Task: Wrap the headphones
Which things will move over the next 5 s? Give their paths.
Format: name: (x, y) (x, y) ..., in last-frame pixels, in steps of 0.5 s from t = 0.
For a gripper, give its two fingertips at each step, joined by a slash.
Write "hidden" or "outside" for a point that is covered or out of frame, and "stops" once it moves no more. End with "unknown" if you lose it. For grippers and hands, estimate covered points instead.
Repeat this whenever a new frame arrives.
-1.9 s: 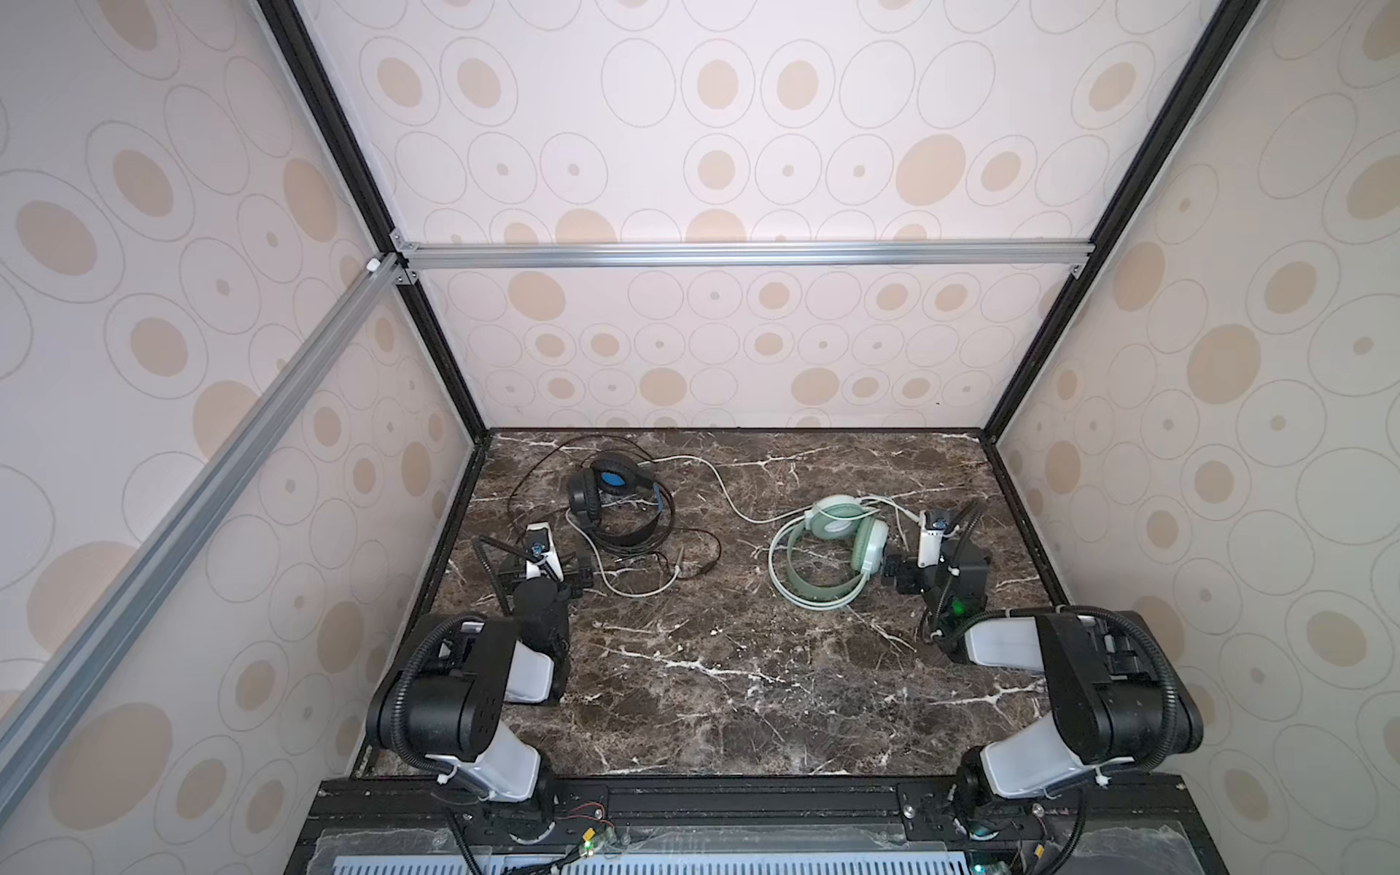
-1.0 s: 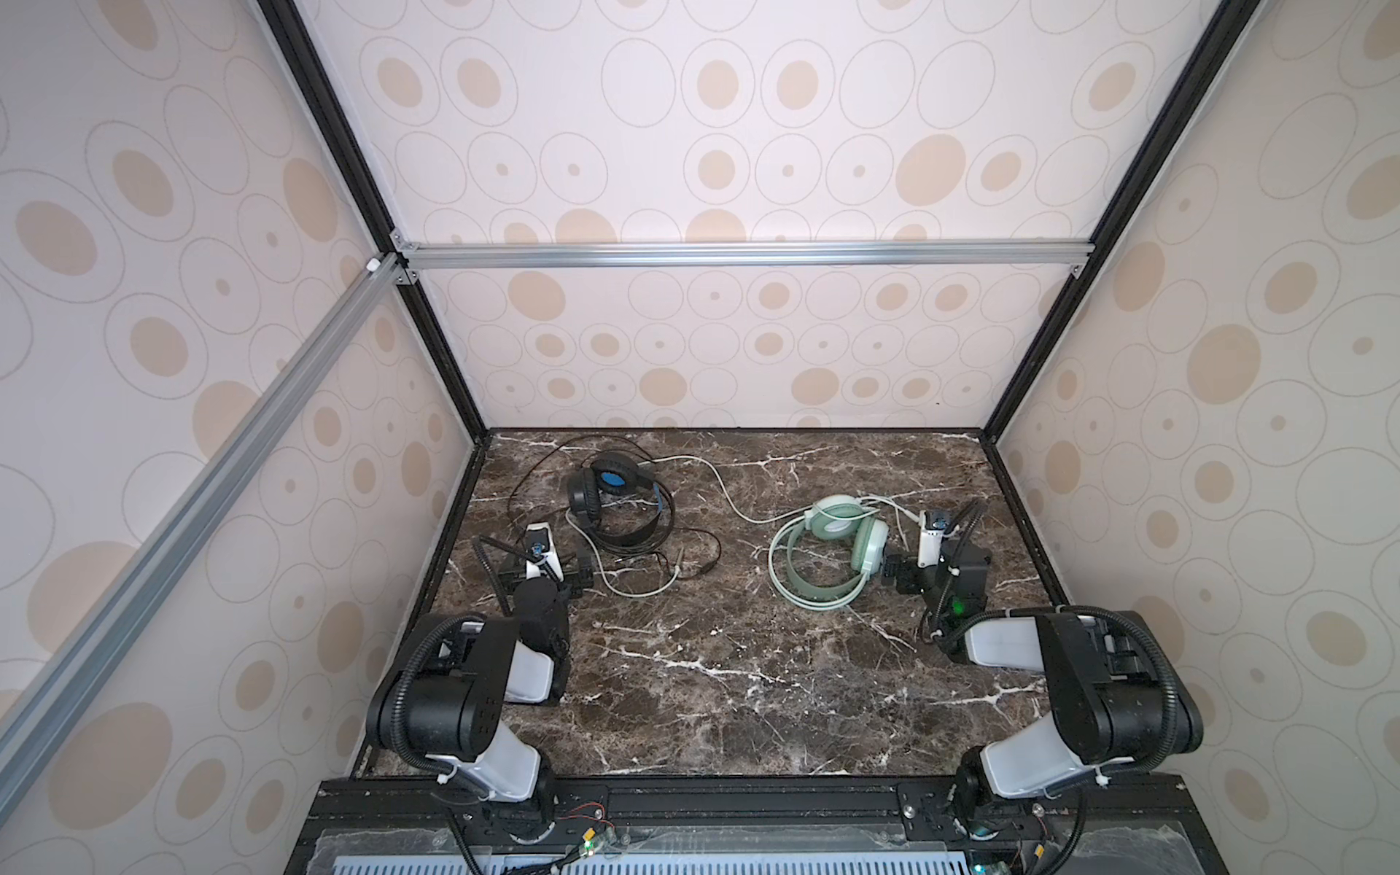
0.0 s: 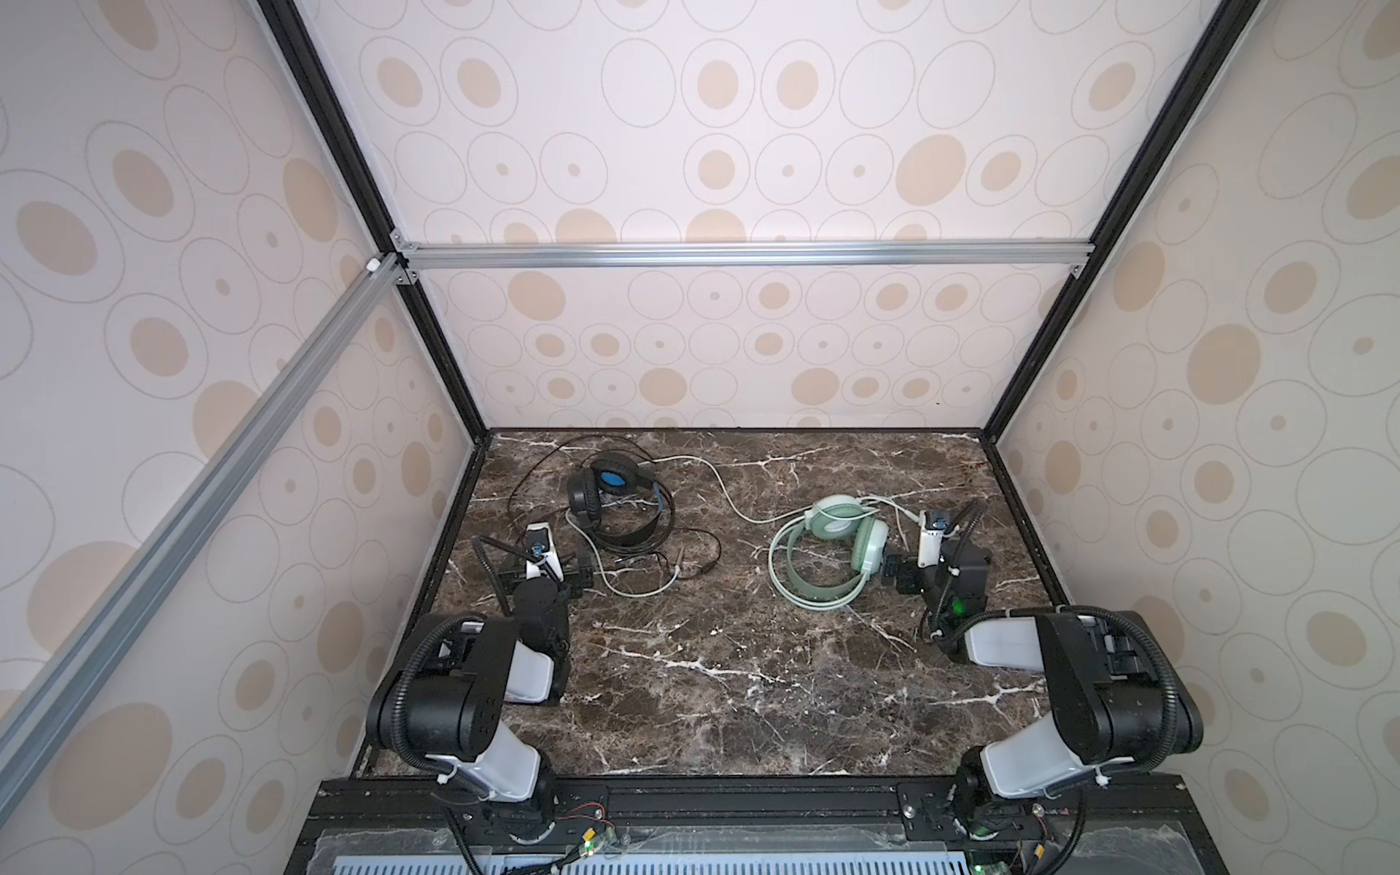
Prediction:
mint green headphones: (829, 551) (828, 551) (826, 551) (825, 551) (824, 551) (823, 551) (822, 551) (822, 553) (821, 559) (814, 586) (803, 604)
left gripper: (582, 567)/(593, 573) (580, 567)/(591, 573) (579, 567)/(590, 573) (577, 567)/(588, 573) (656, 564)/(668, 572) (735, 562)/(748, 572) (801, 562)/(814, 572) (815, 570)/(827, 580) (818, 582)/(828, 591) (780, 604)/(786, 611) (763, 617)/(769, 623)
right gripper: (882, 573)/(886, 556) (882, 571)/(886, 553) (883, 569)/(886, 550) (884, 567)/(886, 547) (879, 562)/(881, 543) (874, 557)/(877, 539) (869, 554)/(871, 537) (861, 559)/(864, 540) (854, 561)/(856, 542) (848, 557)/(850, 537) (843, 550)/(845, 532)

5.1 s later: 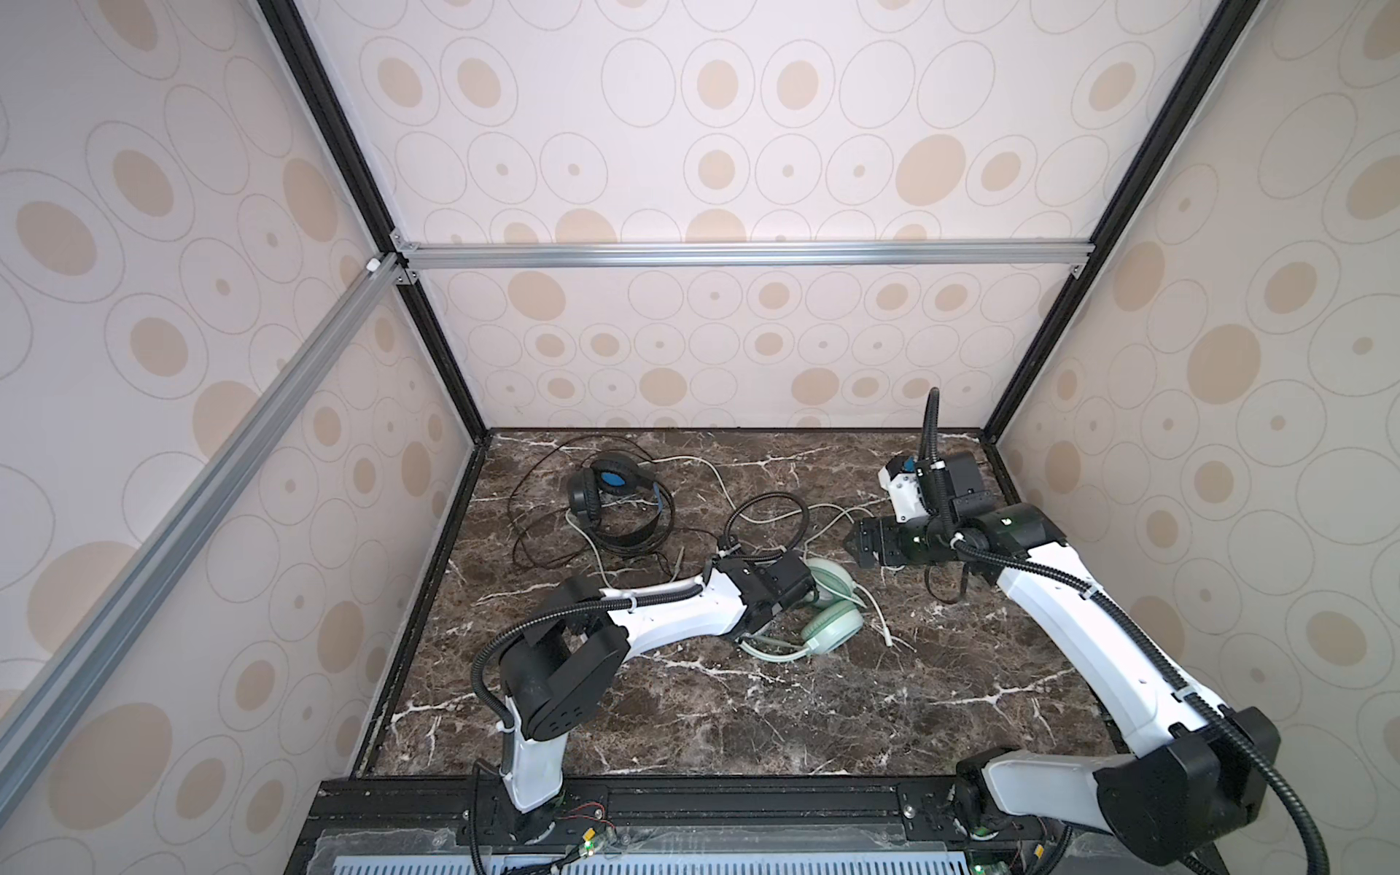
mint green headphones: (801, 608) (798, 608) (796, 602) (778, 556) (773, 521) (766, 519) (767, 509) (767, 500) (773, 491) (785, 487) (793, 483)
left gripper: (759, 619)/(766, 626) (748, 606)/(755, 612) (748, 584)/(755, 591) (729, 532)/(736, 538) (714, 494)/(721, 501) (707, 483)/(714, 490) (701, 470)/(707, 477) (695, 456)/(700, 465) (696, 443)/(701, 451) (710, 427)/(714, 436) (716, 421)/(721, 430)
right gripper: (842, 549)/(844, 532) (838, 534)/(842, 516) (831, 536)/(836, 516) (825, 543)/(833, 525) (829, 516)/(856, 495) (844, 509)/(875, 492) (842, 518)/(862, 503) (839, 526)/(850, 514) (836, 530)/(840, 520) (839, 525)/(843, 516) (844, 521)/(848, 512)

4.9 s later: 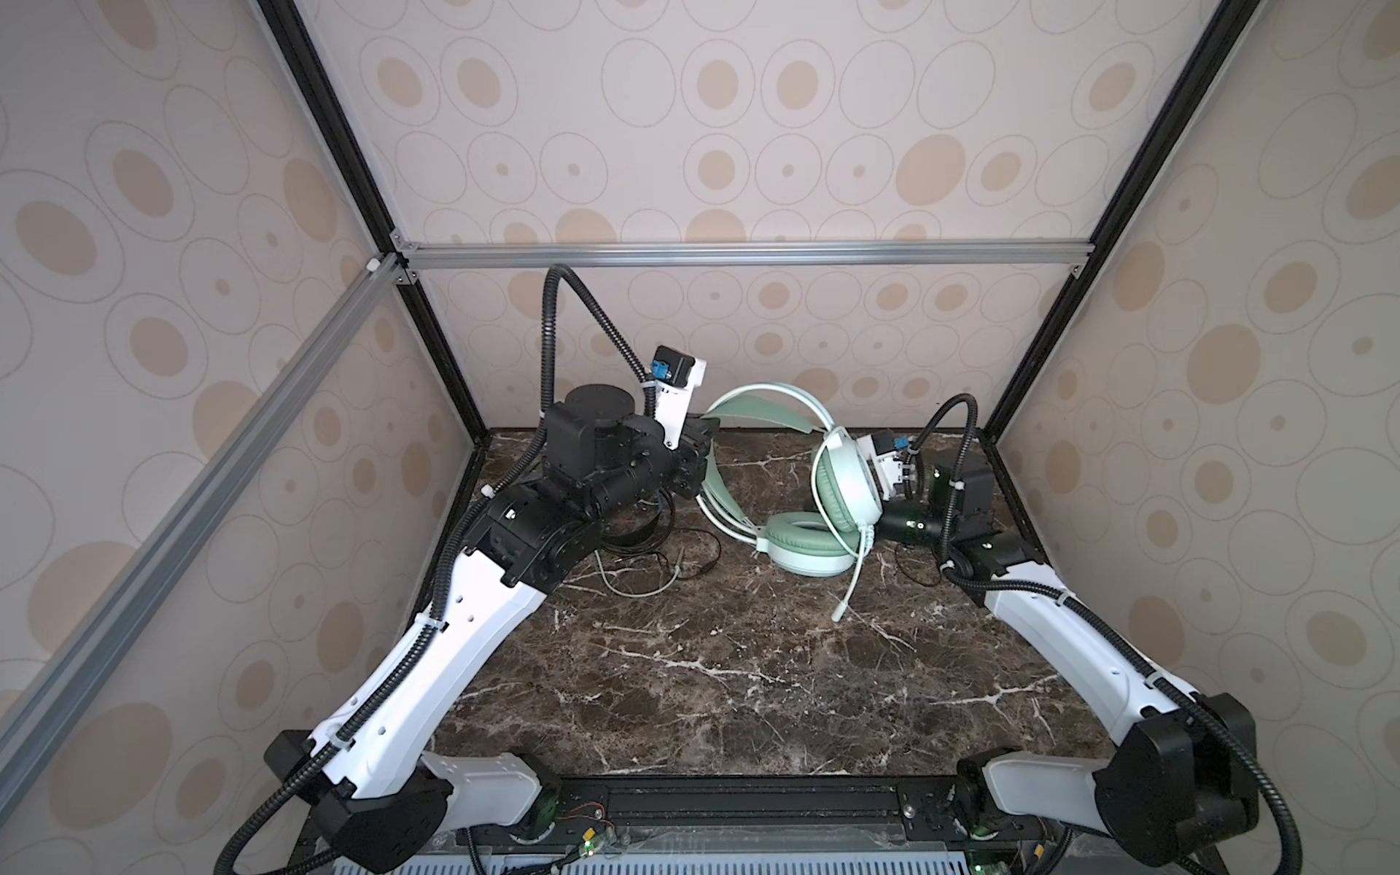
mint green headphones: (792, 483) (796, 481) (790, 475) (799, 495) (811, 505) (824, 497) (828, 471) (829, 451) (828, 439) (819, 414) (797, 377)
left gripper: (715, 422)/(720, 431) (720, 418)/(724, 427) (713, 416)/(717, 424) (725, 435)/(730, 444) (738, 442)/(742, 450) (748, 431)/(752, 437) (746, 408)/(751, 415) (744, 391)/(748, 397) (740, 384)/(745, 391) (731, 377)/(735, 383) (713, 372)/(717, 378)
right gripper: (842, 523)/(847, 514) (849, 514)/(853, 505) (847, 499)/(851, 492) (860, 478)/(865, 472) (870, 469)/(875, 462) (871, 476)/(875, 469) (864, 482)/(869, 475) (850, 485)/(854, 478) (827, 489)/(831, 482) (810, 495)/(813, 488) (802, 505)/(804, 498)

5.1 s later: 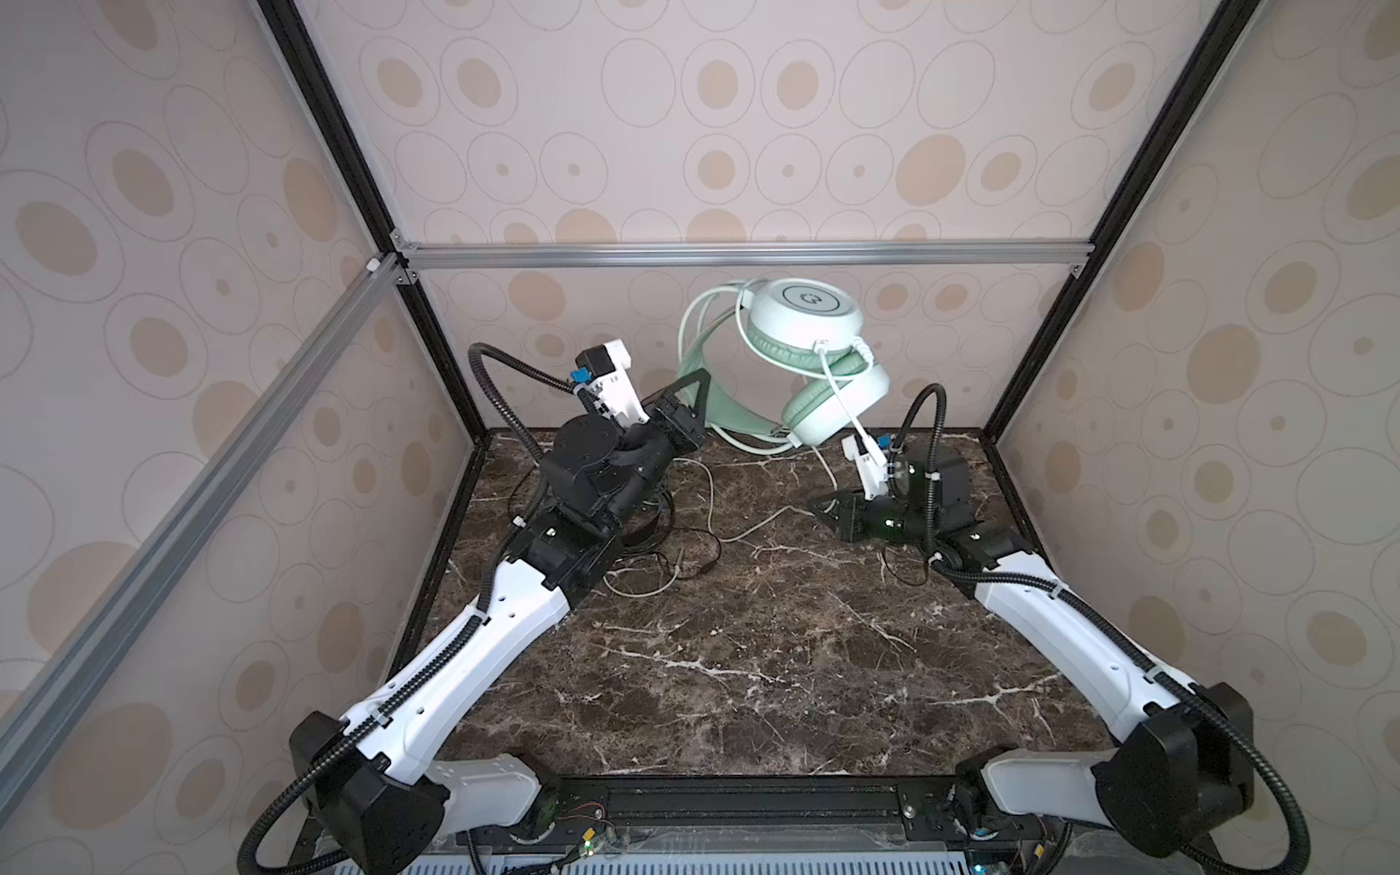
mint green headphones: (783, 361) (783, 381) (772, 385) (762, 406) (767, 458) (763, 480) (755, 461) (760, 456) (775, 478) (782, 514) (783, 528)
left gripper: (704, 372)/(709, 378) (707, 402)/(713, 409) (693, 407)/(702, 413) (688, 418)/(696, 425) (711, 450)/(720, 457) (713, 467)/(722, 474) (712, 451)/(720, 457) (721, 454)/(730, 460) (736, 472)/(744, 478) (742, 497)/(750, 503) (734, 503)/(742, 511)
right gripper: (805, 510)/(807, 503) (822, 529)/(825, 523) (825, 551)/(829, 547) (827, 551)/(831, 547) (825, 551)/(829, 547) (819, 549)/(823, 545) (802, 549)/(806, 543) (817, 552)/(822, 546) (836, 542)/(841, 535) (848, 526)/(853, 519) (866, 505)/(869, 495)

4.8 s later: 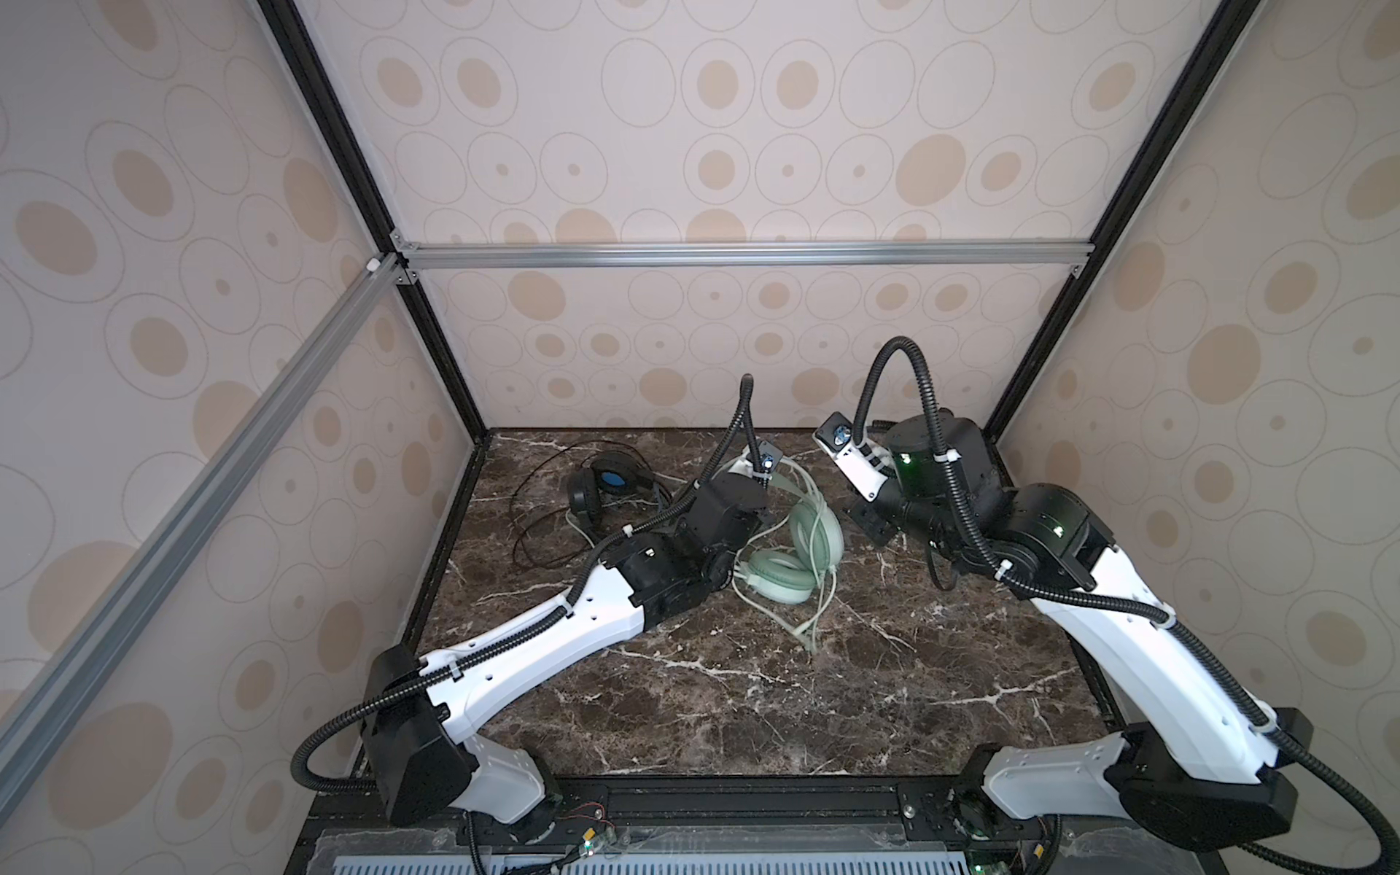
mint green headphones: (783, 536) (782, 519) (783, 489) (795, 423) (819, 399) (828, 392) (832, 390) (830, 386) (802, 370) (772, 359) (769, 377)
left gripper: (742, 512)/(750, 518) (726, 494)/(733, 501) (710, 465)/(717, 474) (702, 406)/(709, 415) (721, 374)/(725, 383) (729, 364)/(734, 373) (735, 365)/(739, 374) (735, 368)/(739, 377) (712, 371)/(717, 379) (689, 376)/(696, 383) (690, 394)/(698, 401)
right gripper: (853, 512)/(857, 505) (881, 496)/(882, 483) (896, 492)/(896, 474) (861, 524)/(868, 506) (829, 519)/(851, 500) (816, 510)/(830, 495) (802, 502)/(809, 492) (792, 501)/(796, 495) (801, 524)/(806, 518) (809, 547)/(814, 540) (819, 559)/(824, 552)

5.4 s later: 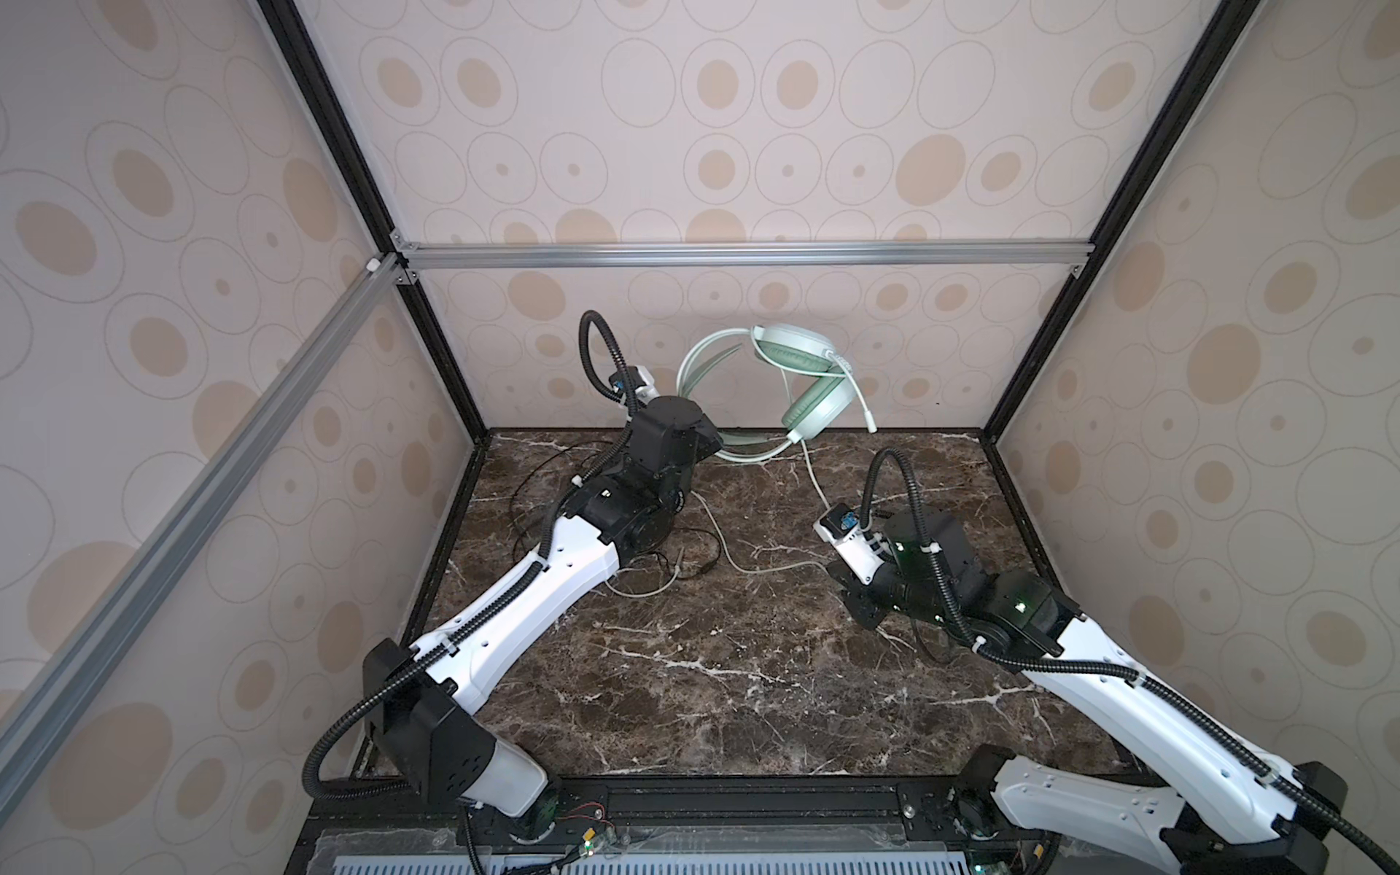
mint green headphones: (766, 392) (791, 417) (816, 442) (821, 457) (822, 462) (819, 453) (825, 437) (830, 409) (822, 399) (818, 406) (829, 409)
left gripper: (691, 409)/(700, 416) (726, 424)/(735, 431) (761, 440)/(770, 446) (765, 456)/(774, 463) (763, 462)/(772, 468) (757, 453)/(766, 460) (760, 438)/(769, 445) (765, 414)/(773, 420) (762, 407)/(770, 414) (765, 411)/(773, 418) (779, 411)/(787, 418)
right gripper: (827, 569)/(831, 562) (822, 558)/(827, 551) (818, 547)/(822, 540) (814, 537)/(818, 531) (809, 533)/(813, 527) (803, 542)/(808, 535) (803, 544)/(808, 538) (817, 521)/(821, 514) (841, 493)/(845, 486) (848, 484)/(853, 477) (831, 490)/(836, 483)

